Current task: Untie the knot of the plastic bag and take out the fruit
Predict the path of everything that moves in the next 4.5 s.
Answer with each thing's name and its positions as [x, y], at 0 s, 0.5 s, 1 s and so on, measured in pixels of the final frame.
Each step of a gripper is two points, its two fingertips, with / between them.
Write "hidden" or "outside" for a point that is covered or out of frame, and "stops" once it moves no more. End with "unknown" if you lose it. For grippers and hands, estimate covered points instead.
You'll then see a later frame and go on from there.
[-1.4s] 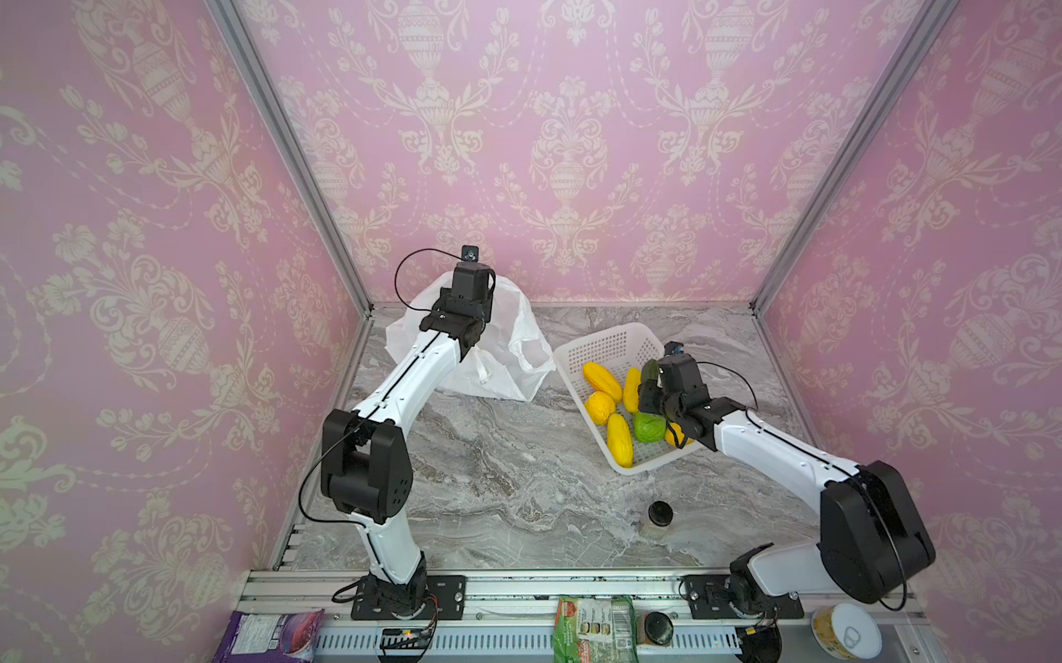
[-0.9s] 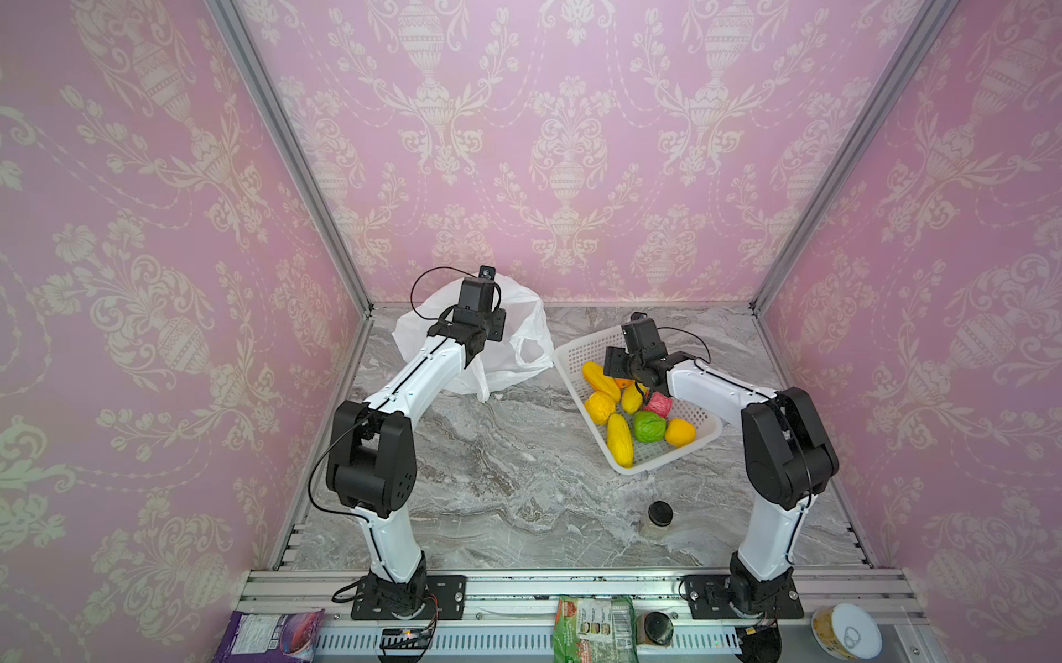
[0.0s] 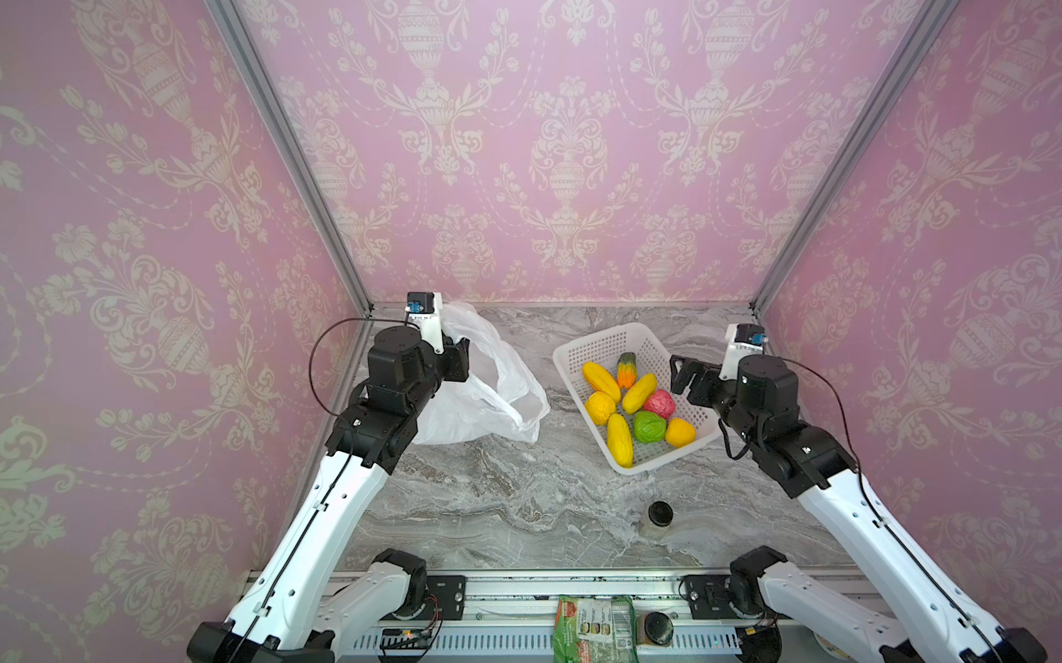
white plastic bag: [470, 381] [496, 393] [466, 310] [500, 357] [498, 362] [492, 360] stops
white perforated basket: [636, 396] [636, 396] [636, 396] [637, 396] [637, 396] [632, 399] [625, 403] [618, 406] stops
slender yellow fruit: [639, 393] [639, 393] [639, 393] [639, 393] [639, 393] [636, 396] [631, 401] [626, 406] stops
robot's left gripper: [449, 332]/[469, 333] [498, 327]/[498, 327] [505, 258]/[505, 258] [518, 307]/[522, 306] [467, 330]/[506, 327] [358, 436]/[398, 411] [369, 432]/[408, 412] [378, 415]/[416, 398] [396, 406]/[436, 397] [407, 398]/[446, 394]
robot's right gripper: [672, 358]/[716, 367] [705, 367]/[749, 382] [744, 360]/[790, 386] [742, 390]/[784, 418] [746, 389]/[787, 418] [753, 405]/[793, 432] [710, 399]/[748, 416] [691, 389]/[731, 398] [686, 407]/[726, 413] [672, 391]/[711, 390]

